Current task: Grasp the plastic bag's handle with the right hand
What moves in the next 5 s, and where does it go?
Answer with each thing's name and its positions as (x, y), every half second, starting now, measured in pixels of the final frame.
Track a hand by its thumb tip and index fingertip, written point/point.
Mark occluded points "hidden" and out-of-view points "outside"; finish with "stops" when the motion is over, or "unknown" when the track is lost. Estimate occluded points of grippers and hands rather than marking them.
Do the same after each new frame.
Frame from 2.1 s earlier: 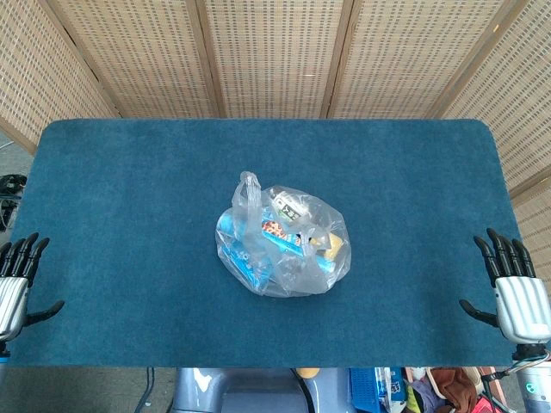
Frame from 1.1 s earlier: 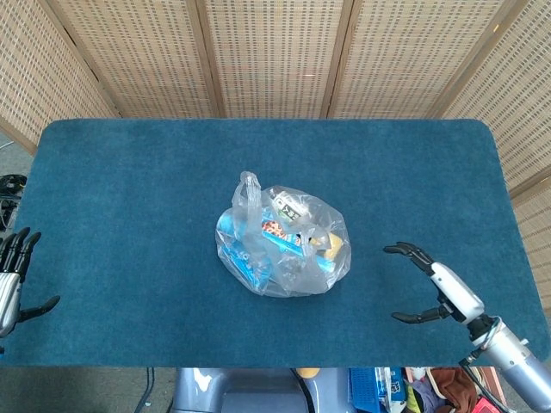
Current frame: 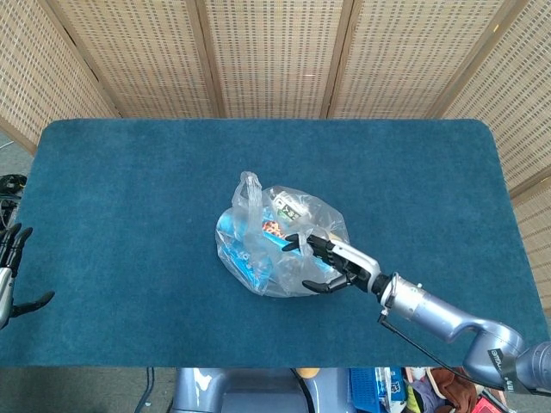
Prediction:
left robot hand: (54, 293)/(33, 228) (56, 291)/(34, 227) (61, 283)/(42, 219) (84, 250)/(71, 185) (135, 210)/(134, 149) (194, 193)/(214, 138) (230, 188)/(259, 140) (257, 185)/(282, 143) (261, 169)/(279, 139) (241, 166)/(258, 134) (249, 176)/(269, 144)
right robot hand: (302, 282)/(282, 250) (292, 260)/(272, 255) (286, 245)/(273, 263) (287, 239)/(279, 259) (292, 235)/(284, 255) (297, 241)/(287, 251) (300, 251)/(289, 248) (302, 256)/(289, 253) (309, 251)/(297, 250) (308, 238)/(298, 240) (299, 226)/(293, 230)

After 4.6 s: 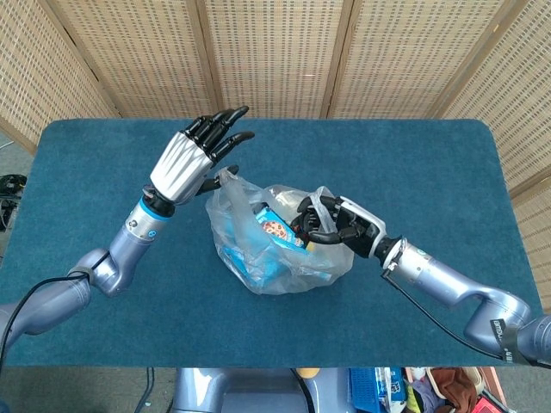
left robot hand: (238, 167)/(255, 134) (252, 178)/(272, 146) (264, 182)/(286, 150) (275, 184)/(296, 151) (287, 181)/(310, 148) (289, 178)/(313, 151) (292, 182)/(315, 149) (291, 180)/(315, 145) (290, 178)/(313, 143) (288, 176)/(310, 141) (285, 173)/(306, 136)
right robot hand: (307, 235)/(298, 238) (297, 224)/(291, 228) (290, 224)/(281, 222) (288, 227)/(275, 219) (284, 230)/(272, 221) (282, 226)/(268, 220) (280, 227)/(262, 222) (278, 230)/(258, 226) (279, 232)/(257, 228) (279, 231)/(257, 231) (280, 233)/(258, 235)

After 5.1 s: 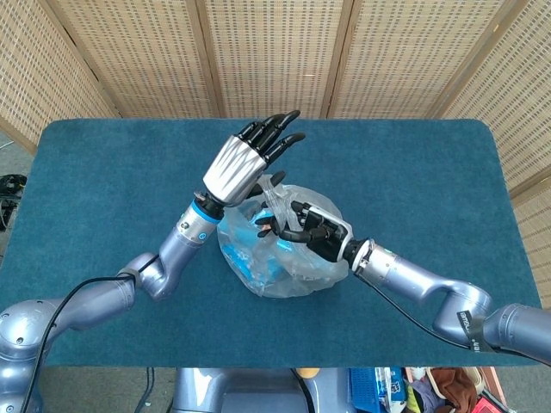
left robot hand: (284, 173)/(305, 135) (271, 183)/(295, 128) (258, 191)/(281, 122) (231, 189)/(238, 115) (185, 178)/(185, 101) (149, 176)/(144, 101) (126, 177)/(112, 102) (79, 199)/(53, 127) (44, 231)/(10, 162) (35, 263)/(0, 195) (38, 264)/(0, 196)
right robot hand: (280, 234)/(258, 236) (282, 227)/(265, 236) (285, 223)/(271, 237) (288, 223)/(275, 239) (284, 221)/(277, 242) (280, 219)/(277, 243) (278, 220)/(285, 244) (285, 218)/(292, 247) (290, 216)/(299, 248) (290, 216)/(307, 248) (281, 211)/(306, 247)

